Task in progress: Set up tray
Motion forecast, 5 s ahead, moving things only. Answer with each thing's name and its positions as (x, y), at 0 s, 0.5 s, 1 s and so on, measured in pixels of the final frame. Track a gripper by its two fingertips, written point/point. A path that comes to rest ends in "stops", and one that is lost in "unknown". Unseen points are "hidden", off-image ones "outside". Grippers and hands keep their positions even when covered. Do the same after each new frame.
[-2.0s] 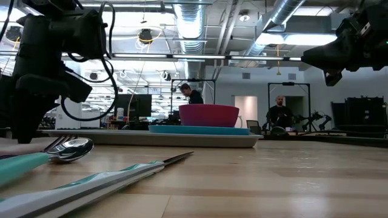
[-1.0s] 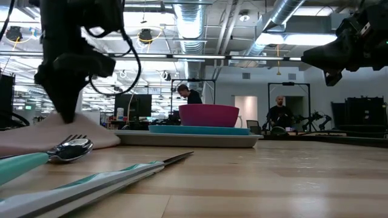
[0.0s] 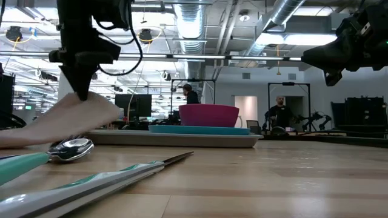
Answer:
beige napkin: (63, 122) (70, 127) (94, 127) (121, 127) (114, 129) (109, 131) stops
robot's left gripper: (84, 99)/(84, 99) (96, 114)/(96, 114) (114, 123)/(114, 123) (118, 122)/(119, 122) (109, 123)/(120, 123) (131, 98)/(140, 94) (122, 62)/(136, 50) (48, 31)/(66, 6) outside (3, 138)/(50, 118) outside/(34, 129)

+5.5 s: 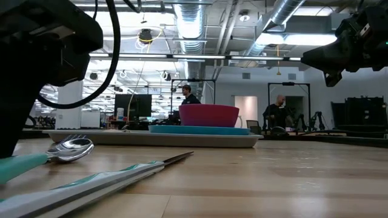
blue-handled fork: (42, 150) (42, 150) (53, 151) (68, 137) (87, 111) (100, 99) (105, 105) (105, 116) (101, 126) hidden hidden
mint-handled spoon: (40, 159) (40, 159) (50, 161) (53, 162) stops
robot's left gripper: outside outside/(13, 162) (14, 163)/(15, 163) (22, 157)/(22, 157) (103, 106)/(103, 106) (111, 85)/(111, 85) (124, 95)/(124, 95) (117, 115)/(117, 115) (107, 125)/(107, 125) (108, 125)/(108, 125) (107, 125)/(113, 125)

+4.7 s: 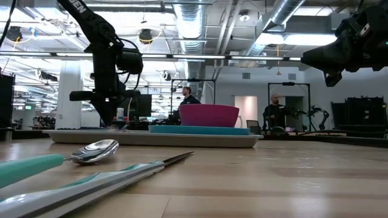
mint-handled spoon: (53, 162) (53, 162) (53, 162) (53, 162) (53, 162) (53, 162) (53, 162) (57, 162) (69, 136) (98, 87) (130, 68)
robot's left gripper: (109, 125)/(110, 125) (117, 118)/(123, 117) (136, 63)/(142, 56) (133, 42)/(145, 32) (124, 73)/(142, 67) (60, 93)/(89, 88) outside/(15, 160) outside (72, 167)/(85, 164) (94, 80)/(101, 80) (129, 71)/(132, 72)

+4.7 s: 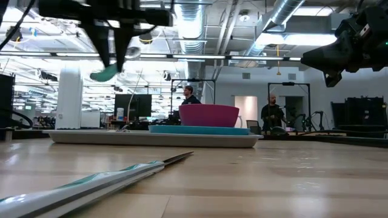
mint-handled spoon: (114, 67) (137, 72) (141, 90) (127, 111) hidden hidden hidden hidden hidden hidden hidden
robot's left gripper: (111, 71)/(116, 72) (134, 75)/(137, 76) (141, 96)/(144, 96) (121, 113)/(124, 113) (113, 128)/(116, 128) (108, 139)/(112, 139) (115, 129)/(130, 127) (136, 79)/(149, 72) (149, 22)/(165, 4) (174, 15)/outside (137, 79)/(182, 64)

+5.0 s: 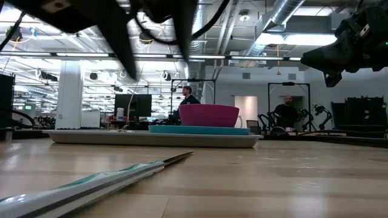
knife with white and green handle: (91, 187) (91, 187) (103, 191) (100, 189) (149, 149) (172, 86) (189, 59) (184, 57) (162, 76) (140, 107) (125, 130)
robot's left gripper: (137, 79)/(182, 64) (118, 99)/(169, 84) (95, 192)/(157, 185) outside (136, 191)/(142, 191) (156, 76)/(159, 76) (188, 63)/(190, 63) (184, 53)/(186, 53) (164, 82)/(166, 82) (140, 112)/(142, 112) (127, 133)/(129, 132)

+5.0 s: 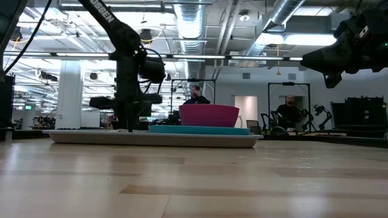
robot's left gripper: (127, 133)/(129, 132) (121, 140)/(127, 140) (124, 120)/(138, 117) (154, 43)/(162, 32) outside outside outside (93, 42)/(79, 31) (90, 45)/(75, 34) stops

